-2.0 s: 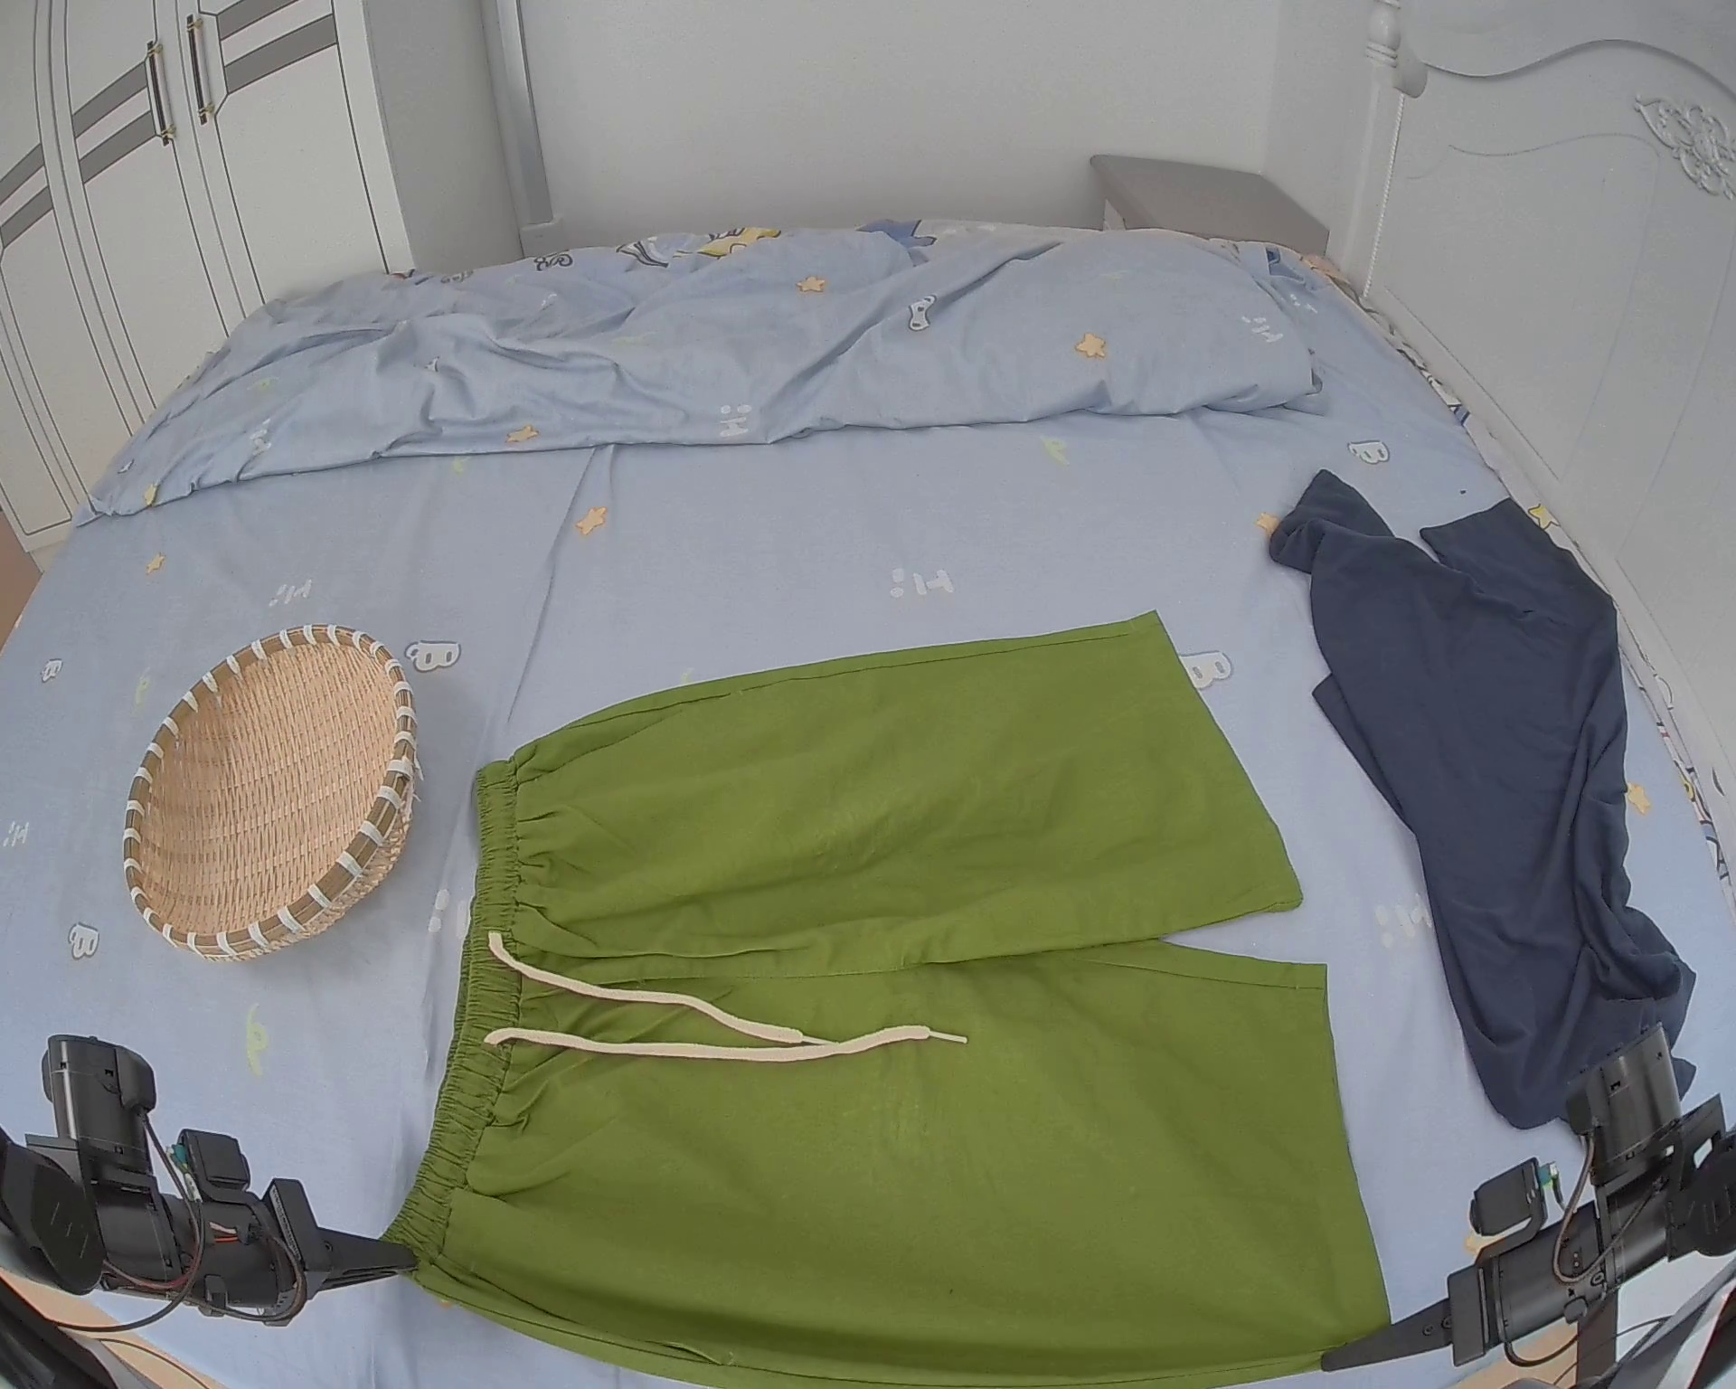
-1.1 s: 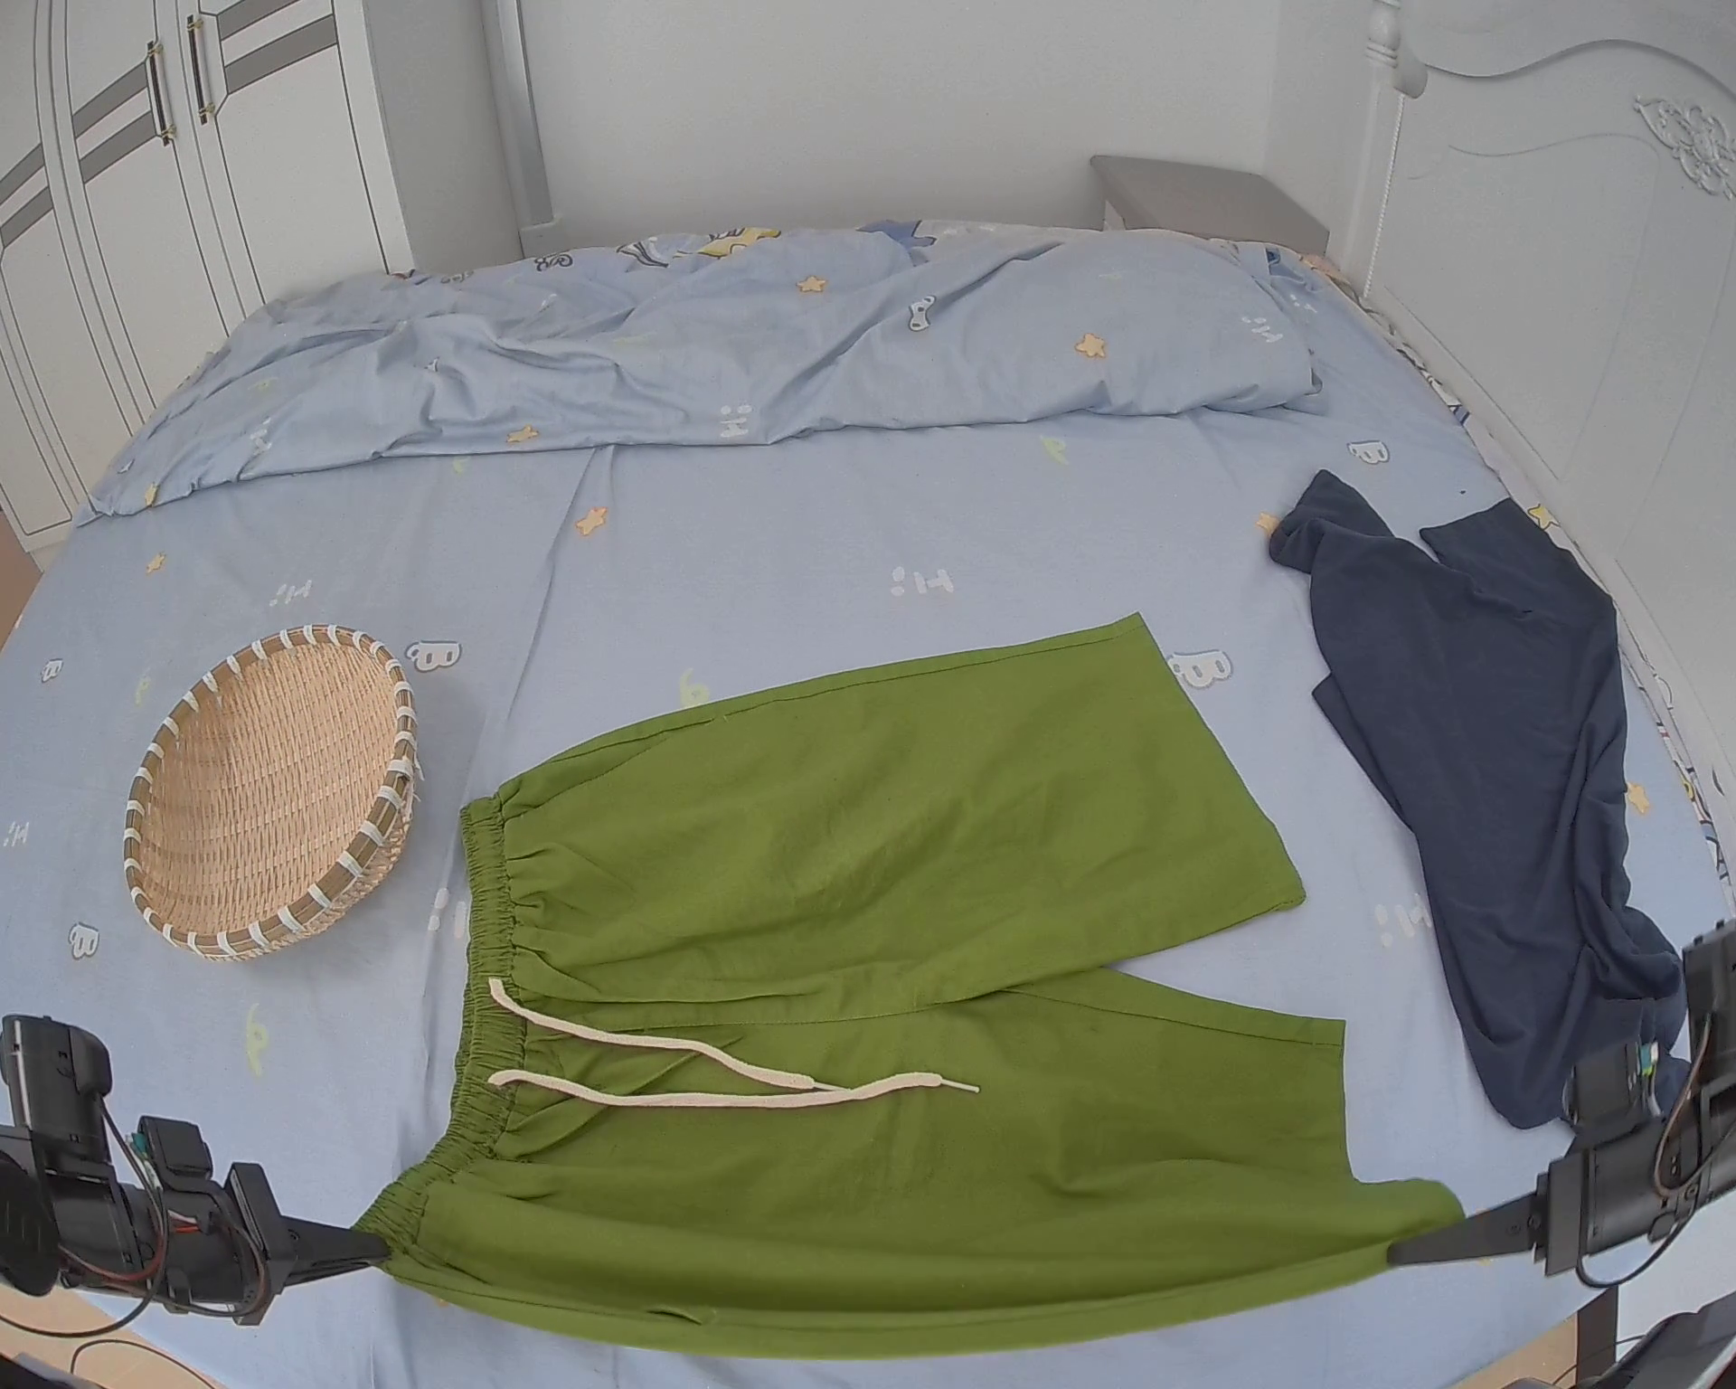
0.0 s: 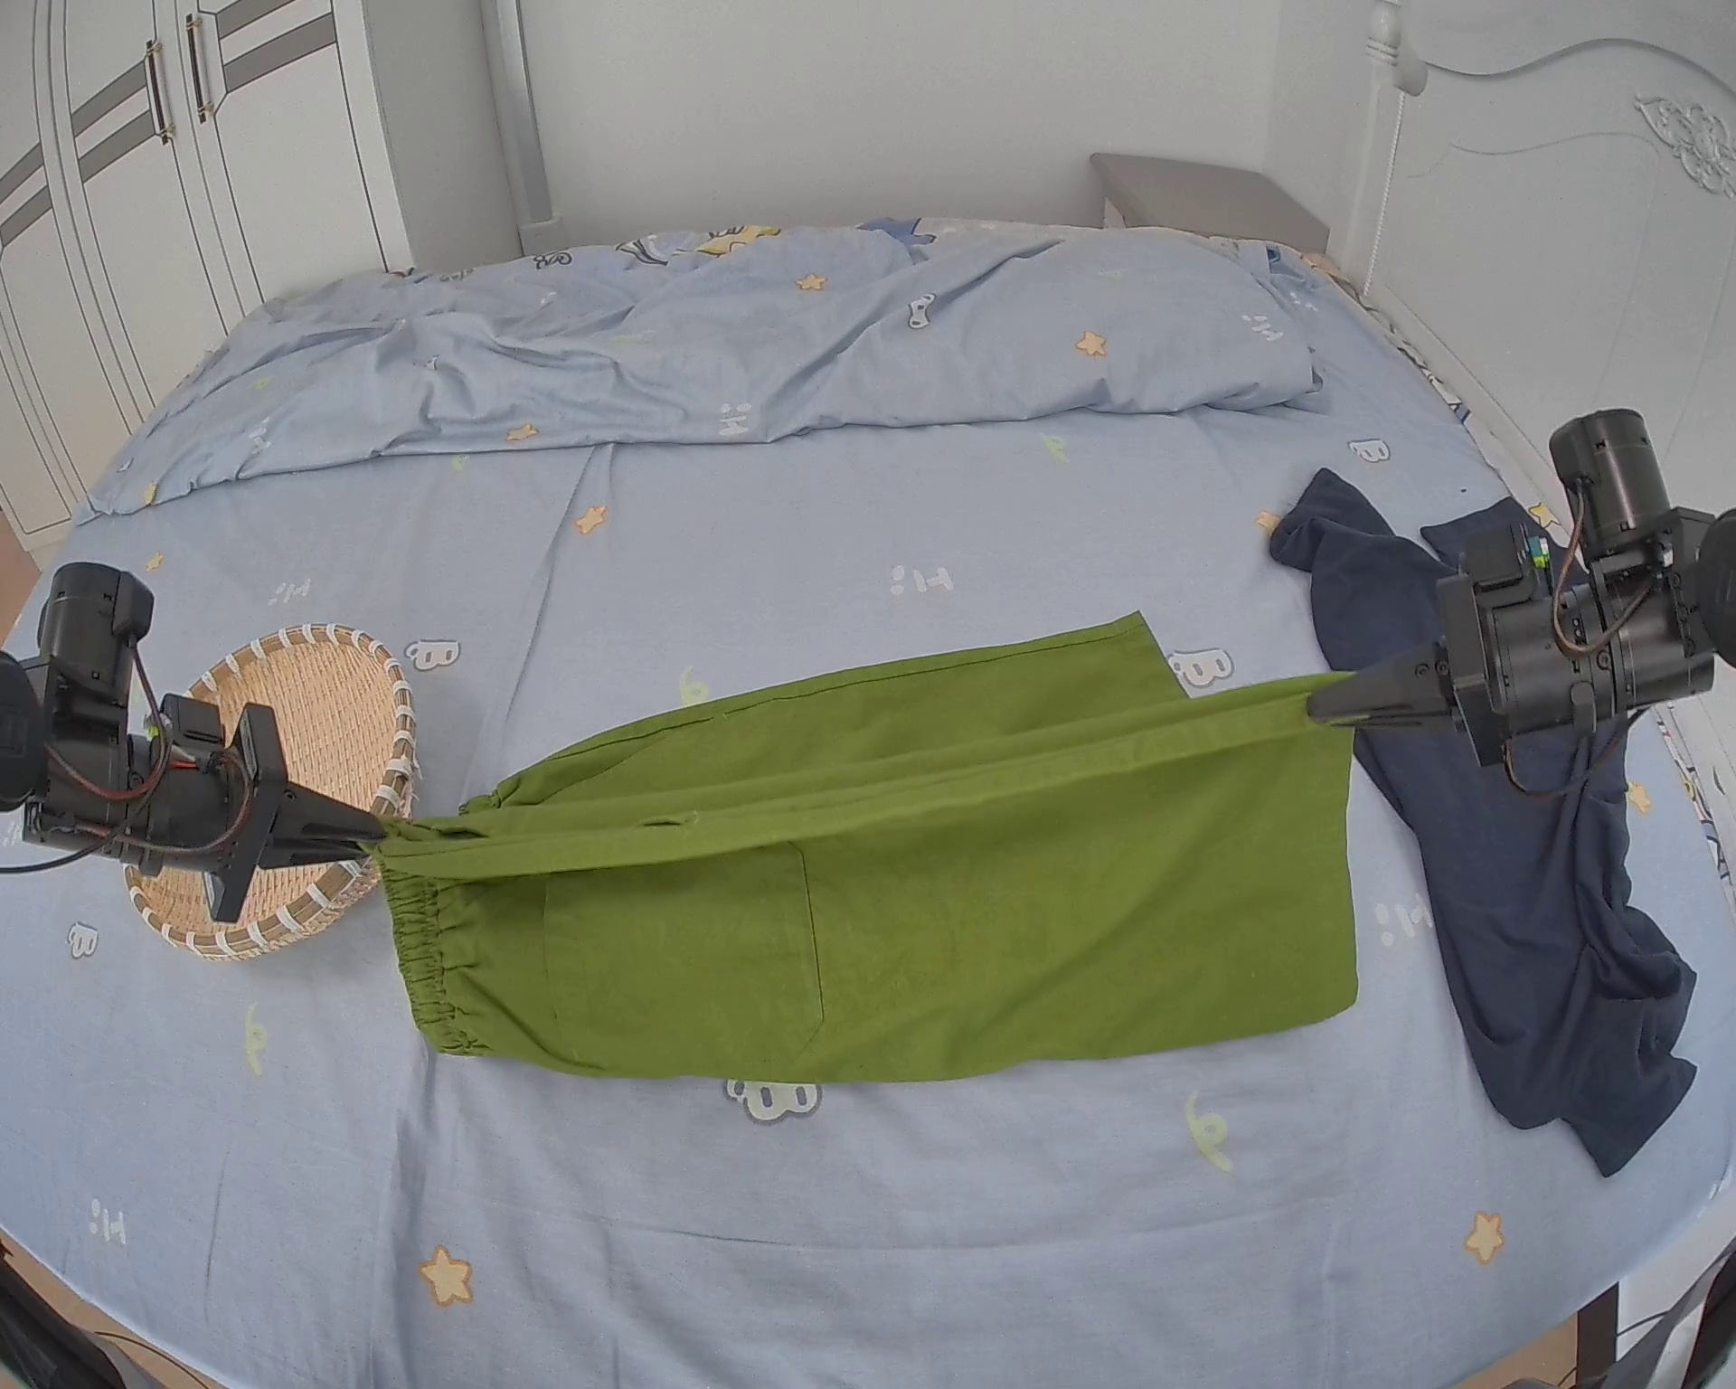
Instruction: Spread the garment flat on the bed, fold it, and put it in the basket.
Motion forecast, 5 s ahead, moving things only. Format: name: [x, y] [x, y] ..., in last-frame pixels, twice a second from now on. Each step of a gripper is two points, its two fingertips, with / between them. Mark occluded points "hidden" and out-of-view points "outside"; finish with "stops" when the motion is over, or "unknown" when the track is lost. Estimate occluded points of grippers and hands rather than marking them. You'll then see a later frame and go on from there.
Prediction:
green drawstring shorts: [914, 879] [927, 841] [909, 826] [899, 822] [894, 824] [882, 837] stops
robot's left gripper: [365, 831]/[370, 821] [399, 788]/[405, 777] [396, 780]/[401, 770] [396, 773]/[402, 763] [404, 765]/[409, 756] [388, 807]/[448, 703] [420, 838]/[484, 740] [464, 909]/[532, 843] [467, 933]/[535, 868] stops
robot's right gripper: [1309, 707]/[1315, 713] [1280, 591]/[1286, 598] [1241, 581]/[1247, 587] [1222, 569]/[1228, 575] [1205, 574]/[1211, 579] [1157, 580]/[1218, 626] [1179, 639]/[1240, 685] [1225, 691]/[1279, 733] [1223, 694]/[1277, 735] [1220, 697]/[1275, 737] [1213, 705]/[1268, 744]

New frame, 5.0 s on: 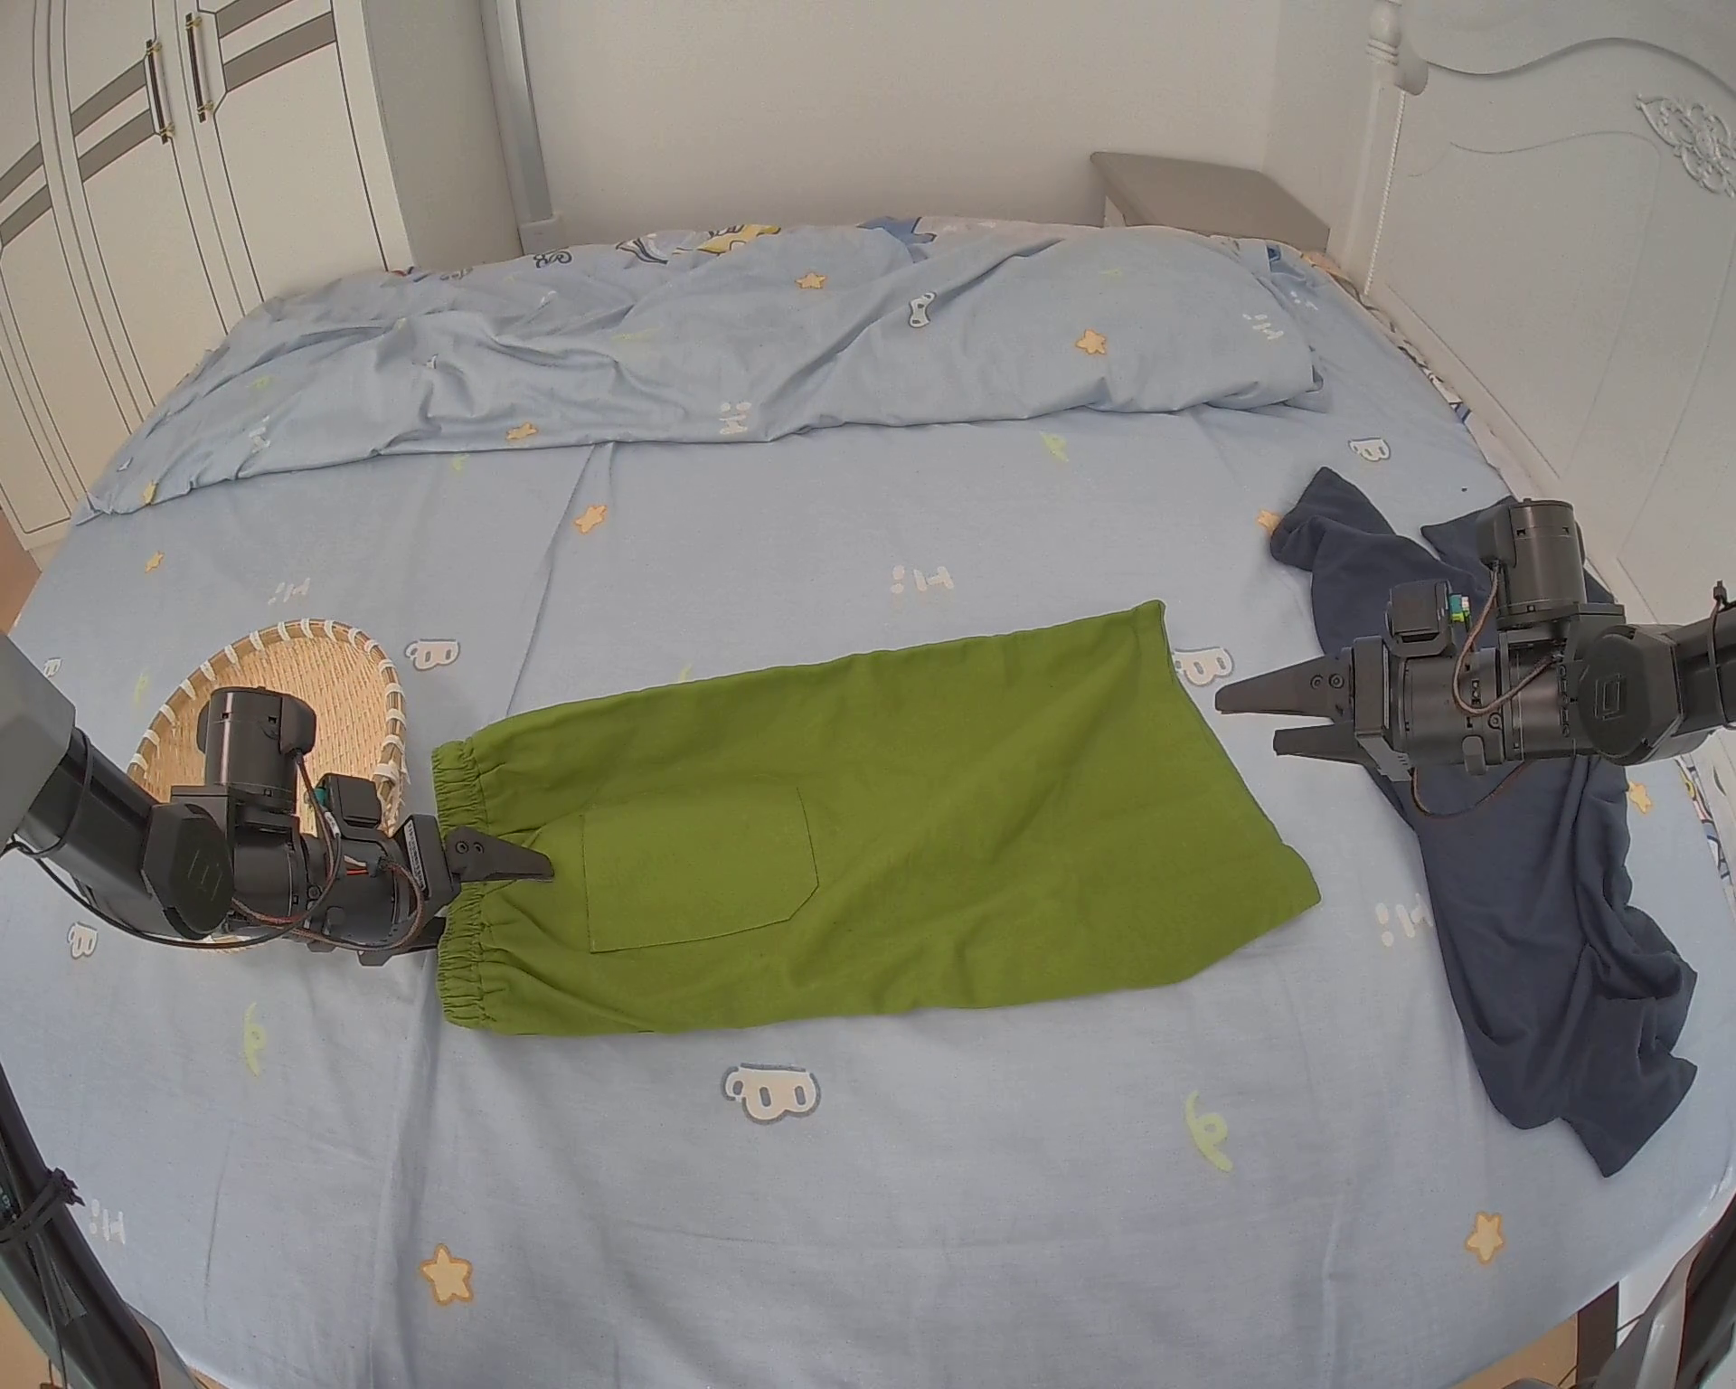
robot's left gripper: [465, 921]/[537, 863] [481, 915]/[552, 859] [522, 896]/[531, 888] [511, 869]/[521, 859] stops
robot's right gripper: [1213, 705]/[1268, 744] [1211, 707]/[1267, 745] [1213, 689]/[1268, 729] [1191, 707]/[1249, 740] [1175, 756]/[1234, 783] [1134, 797]/[1197, 819] [1134, 800]/[1193, 825] [1147, 792]/[1196, 823] [1157, 791]/[1199, 818] [1185, 793]/[1188, 796] [1206, 778]/[1209, 782]

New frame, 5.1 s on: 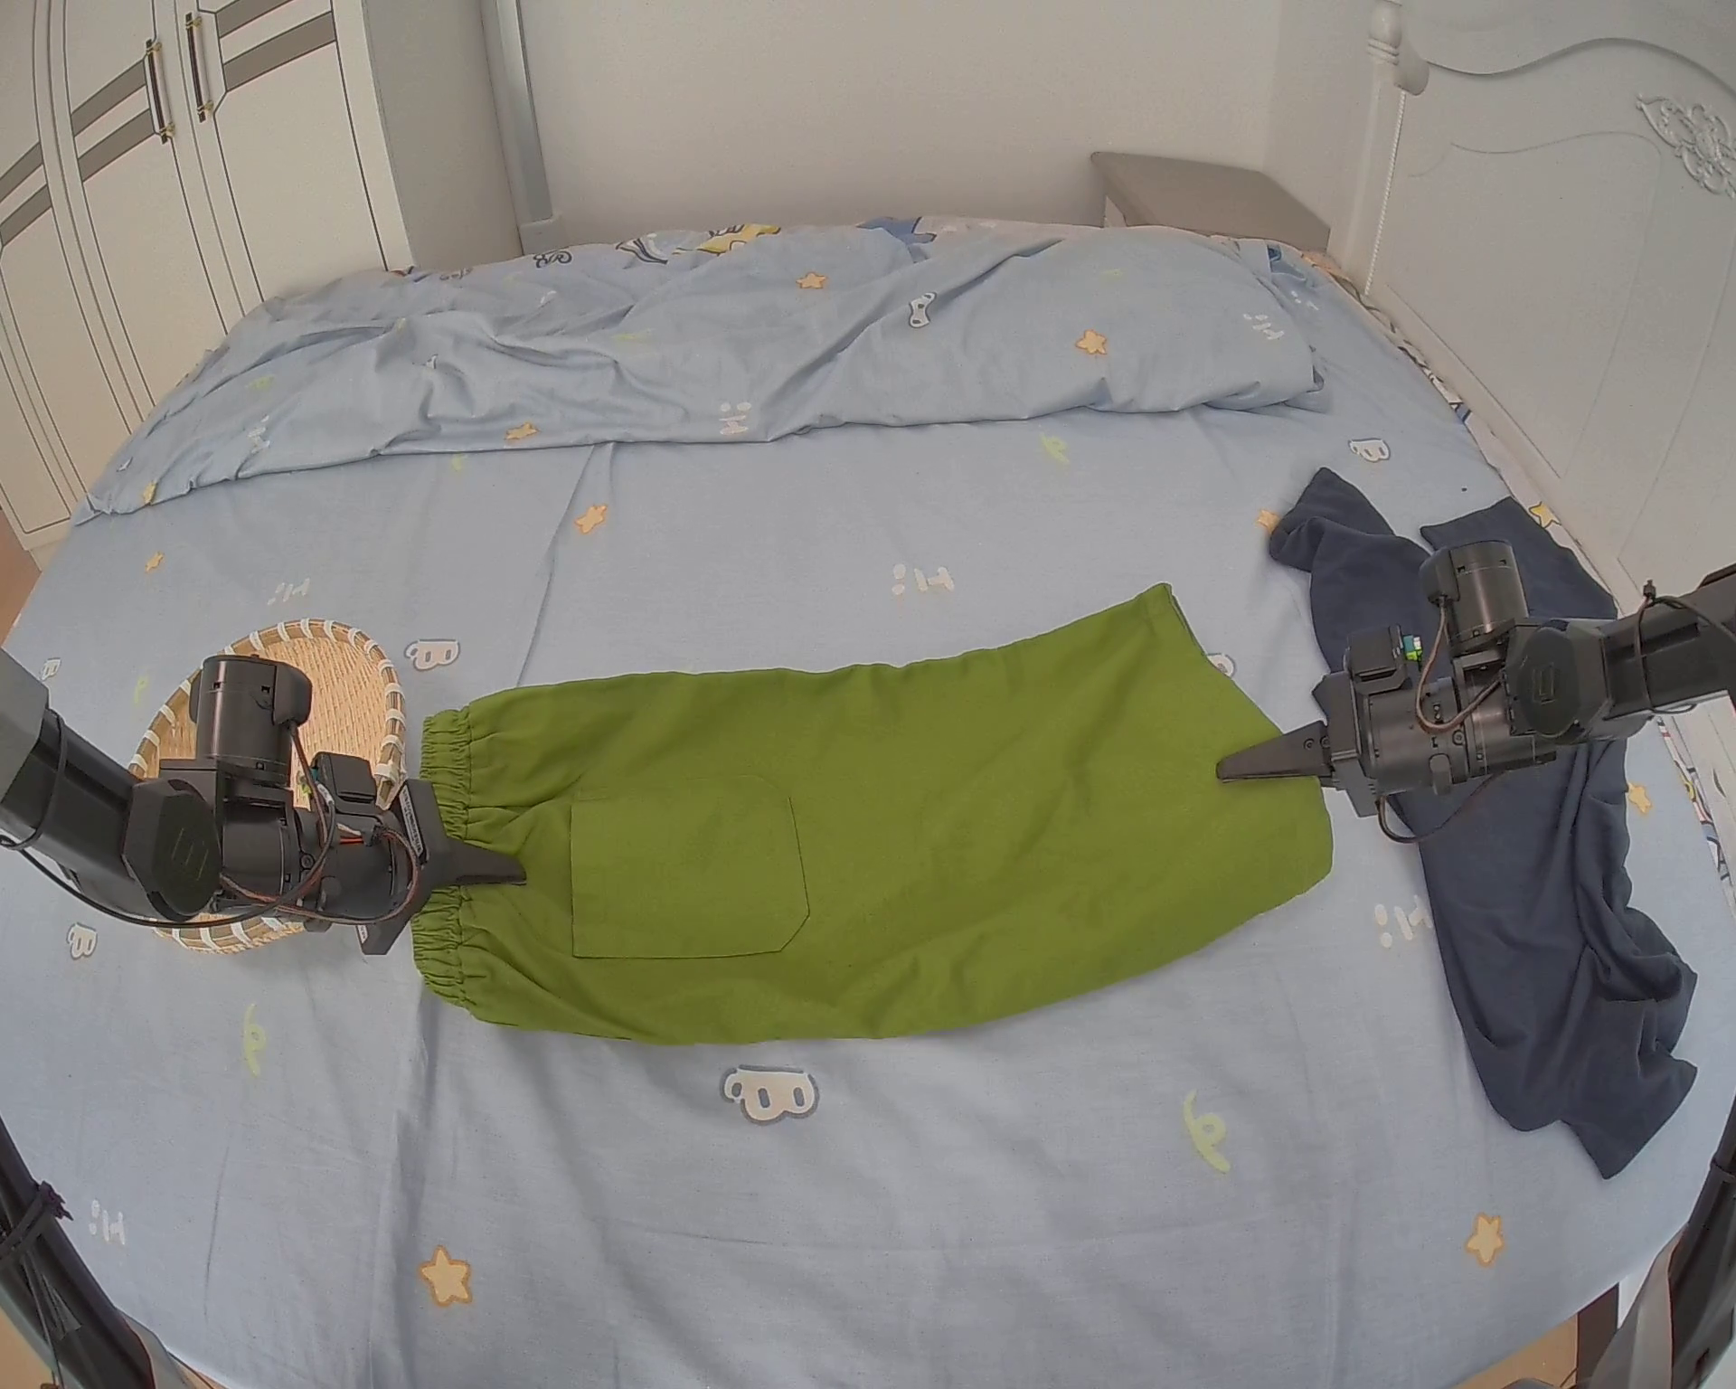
green drawstring shorts: [871, 836] [885, 940] [886, 1111] [879, 1179] [850, 1174] [783, 1145] [741, 1126] [751, 1101] [841, 1118] [901, 1134] [936, 1134]
robot's left gripper: [500, 874]/[510, 863] [449, 920]/[459, 909] [443, 1159]/[454, 1153] [458, 1211]/[469, 1207] [450, 1195]/[461, 1191] [360, 1112]/[373, 1106] [309, 1049]/[323, 1042] [420, 965]/[441, 957] [635, 1054]/[662, 1047] [774, 1083]/[804, 1072] [922, 1080]/[953, 1066]
robot's right gripper: [1218, 771]/[1222, 775] [1288, 840]/[1292, 844] [1304, 1092]/[1307, 1093] [1280, 1176]/[1288, 1174] [1305, 1083]/[1339, 1095] [1385, 832]/[1407, 876] [1411, 782]/[1428, 826] [1432, 781]/[1441, 823] [1434, 789]/[1439, 826] [1421, 802]/[1427, 838] [1420, 803]/[1427, 839]

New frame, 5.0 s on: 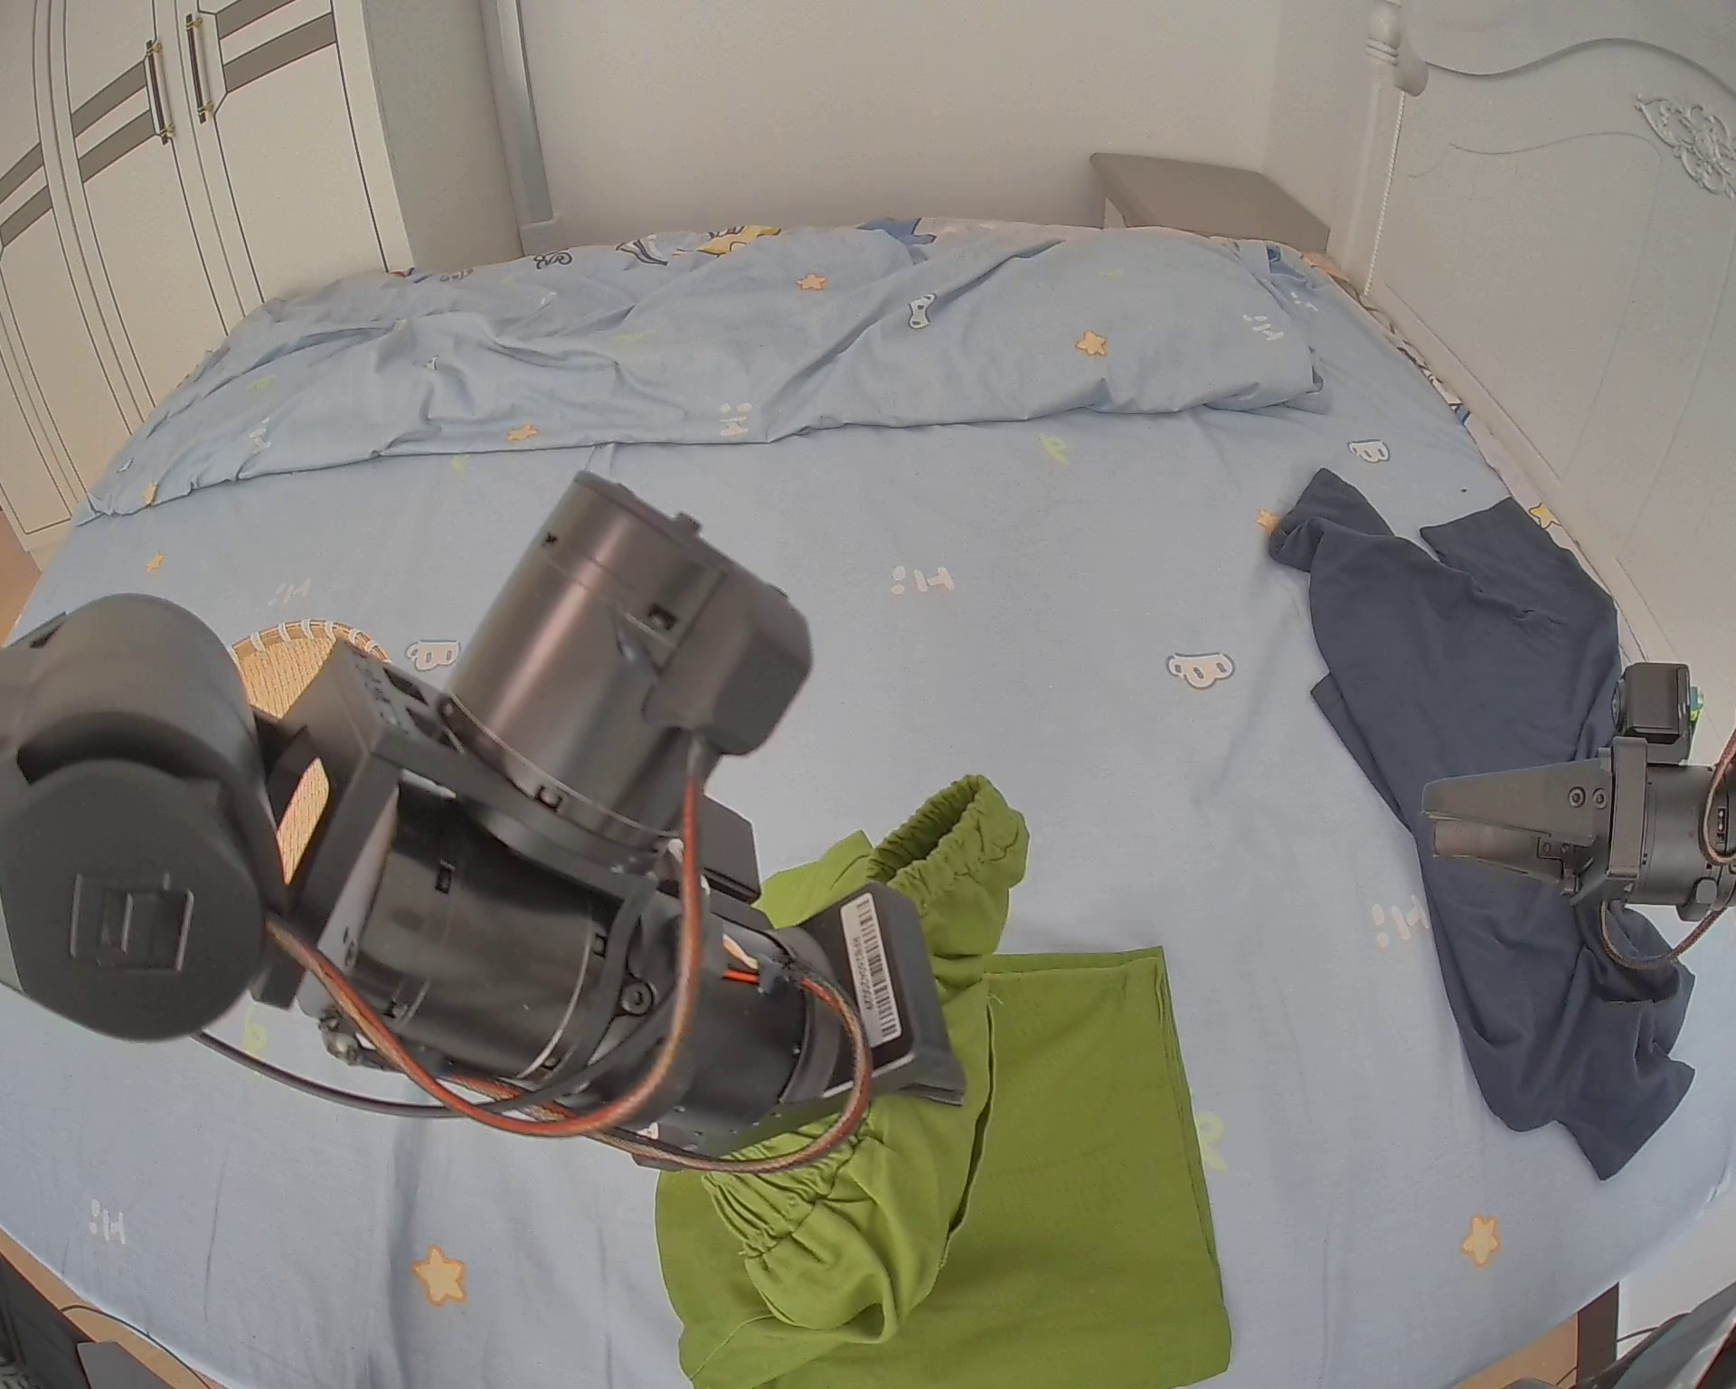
green drawstring shorts: [936, 1134] [949, 1142] [943, 1162] [944, 1164] [944, 1164] [946, 1164] [950, 1165] [952, 1166] [952, 1166] [959, 1170] [948, 1148]
robot's left gripper: [922, 1080]/[953, 1066] [1027, 1093]/[1083, 1069] [1081, 1149]/[1292, 1037] [796, 1066]/[941, 970] [698, 1086]/[809, 1026] [671, 1085]/[775, 1023] [702, 1103]/[807, 1047] [731, 1136]/[842, 1089] [772, 1153]/[878, 1108] [816, 1179]/[926, 1145] [865, 1165]/[876, 1162]
robot's right gripper: [1420, 803]/[1427, 839] [1418, 804]/[1426, 841] [1421, 800]/[1429, 836] [1349, 934]/[1351, 944] [1127, 1241]/[1177, 1188] [1029, 1300]/[1104, 1238] [1077, 1352]/[1153, 1299] [1113, 1346]/[1185, 1300] [1157, 1288]/[1217, 1250] [1280, 972]/[1305, 972] [1361, 826]/[1364, 853]

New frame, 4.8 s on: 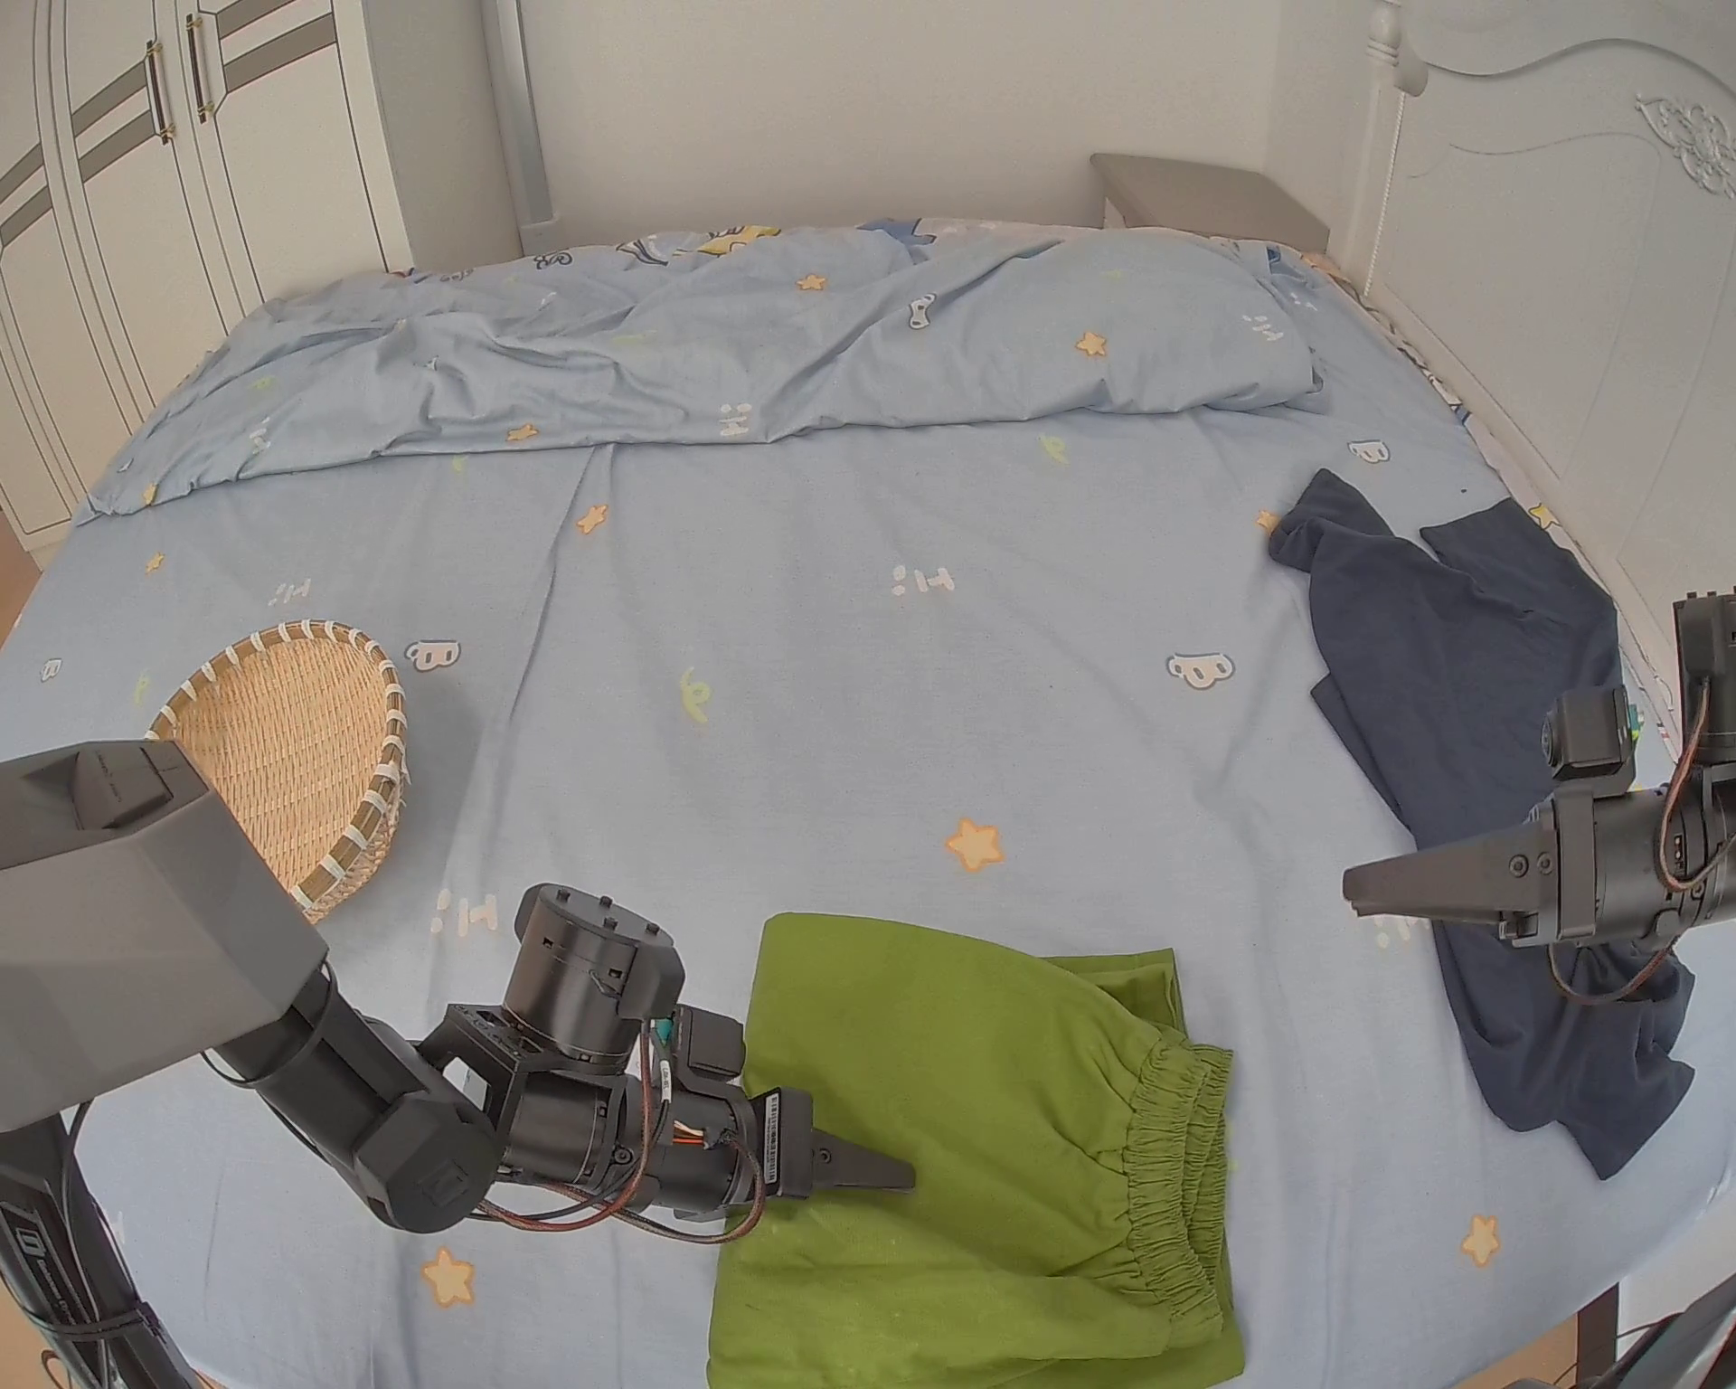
green drawstring shorts: [968, 1175] [917, 1107] [733, 954] [621, 865] [602, 848] [600, 856] [608, 875] [589, 801] [537, 681] [464, 586] [486, 727]
robot's left gripper: [858, 1179]/[903, 1167] [832, 1086]/[843, 1081] [653, 909]/[665, 903] [569, 804]/[580, 798] [559, 766]/[570, 758] [568, 786]/[579, 780] [587, 816]/[599, 811] [570, 749]/[582, 746] [502, 623]/[513, 620] [395, 492]/[405, 487] [391, 683]/[401, 677]
robot's right gripper: [1341, 888]/[1348, 899] [1384, 748]/[1384, 791] [1388, 732]/[1390, 781] [1376, 756]/[1384, 807] stops

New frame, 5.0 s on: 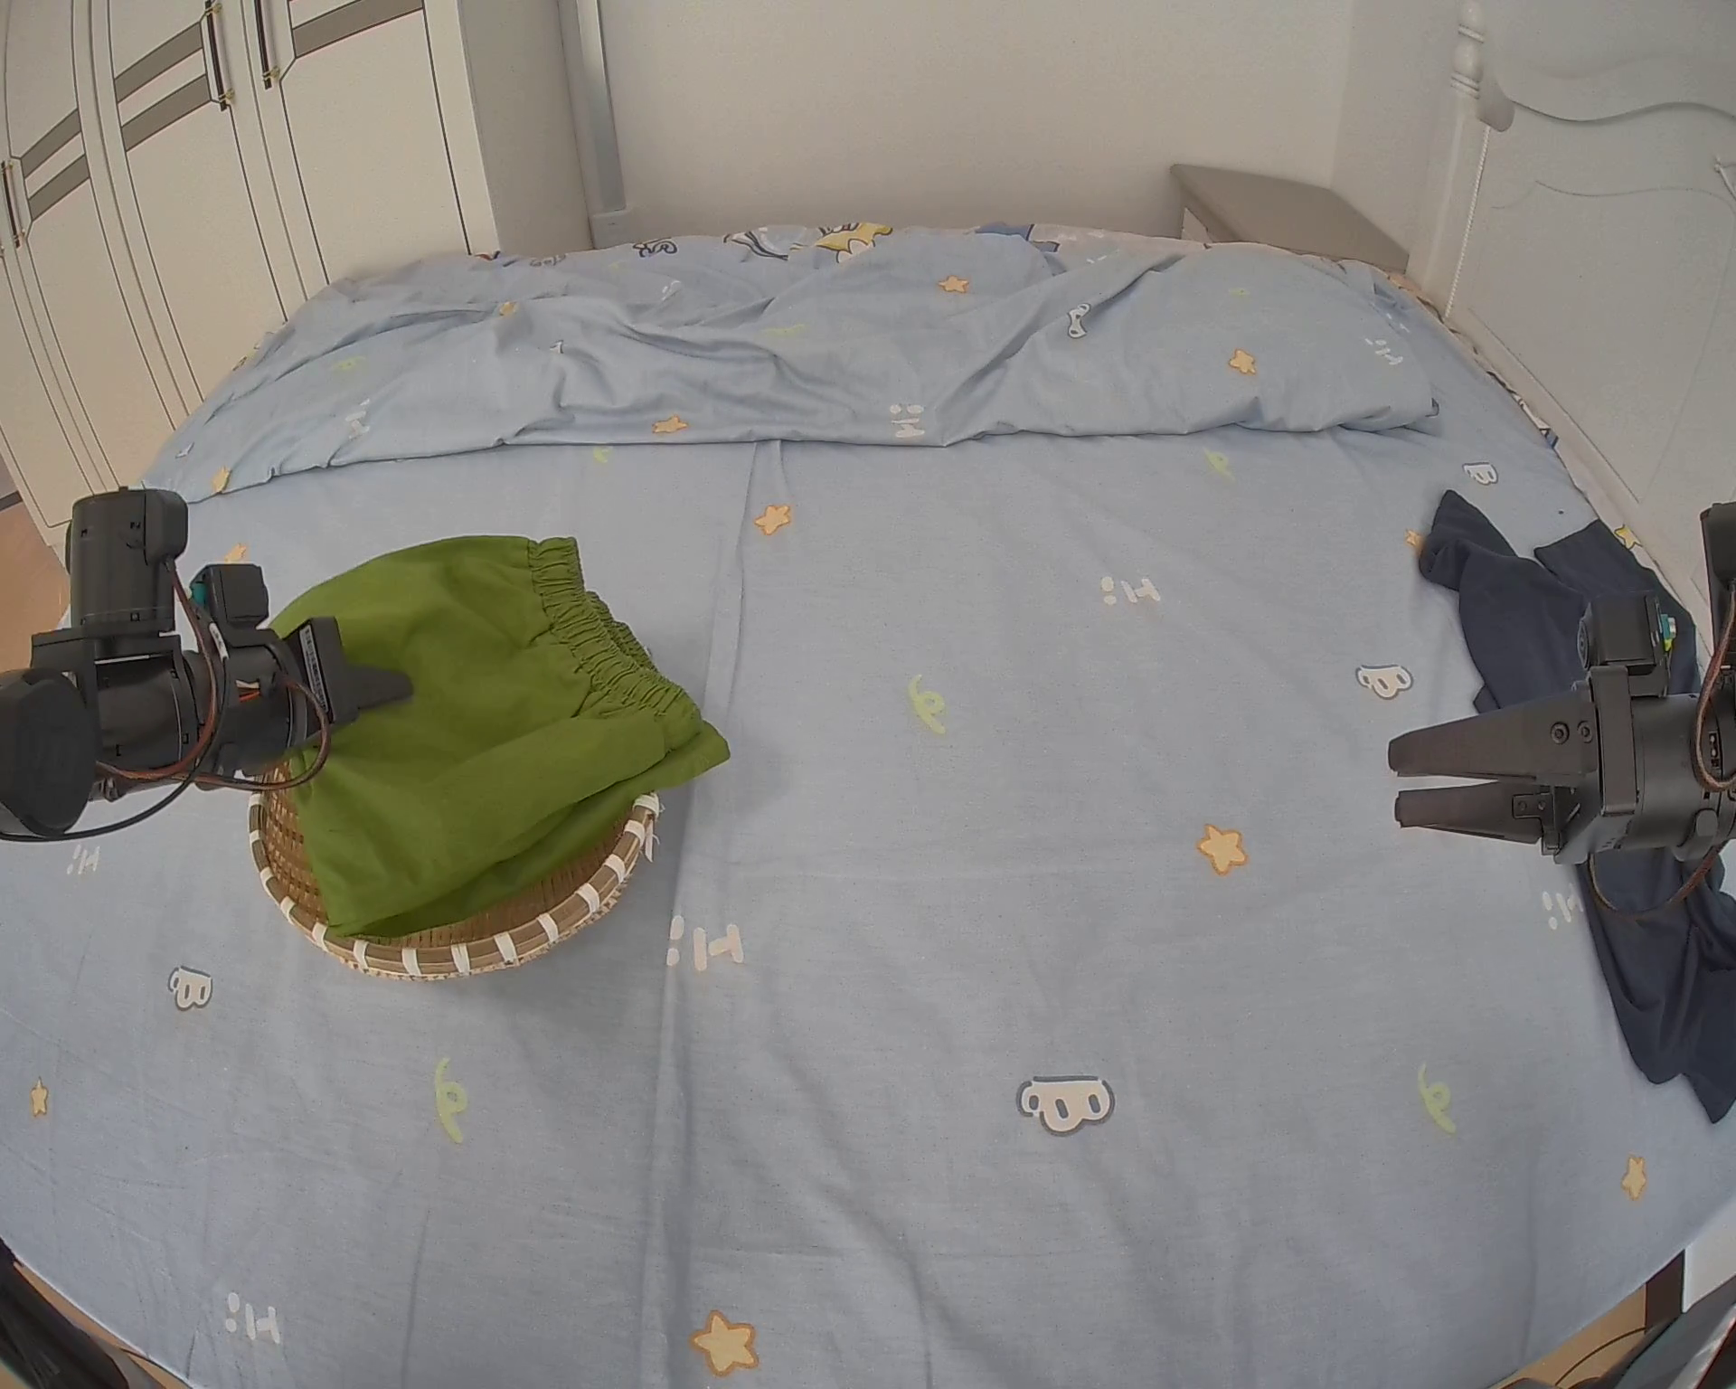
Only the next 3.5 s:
green drawstring shorts: [486, 727] [483, 762] stops
robot's left gripper: [391, 683]/[401, 677] [392, 798]/[402, 791] [344, 874]/[442, 813] [193, 815]/[311, 744] [24, 937]/[99, 847] [71, 1183]/[117, 1159] [90, 1160]/[203, 1234] [84, 1165]/[206, 1237]
robot's right gripper: [1387, 759]/[1392, 810] [1387, 768]/[1390, 817] [1391, 770]/[1391, 817] [1438, 787]/[1427, 814] [1621, 1071]/[1568, 983] [1642, 1352]/[1615, 1199] [1590, 1288]/[1630, 1167] [1651, 1142]/[1732, 1102]

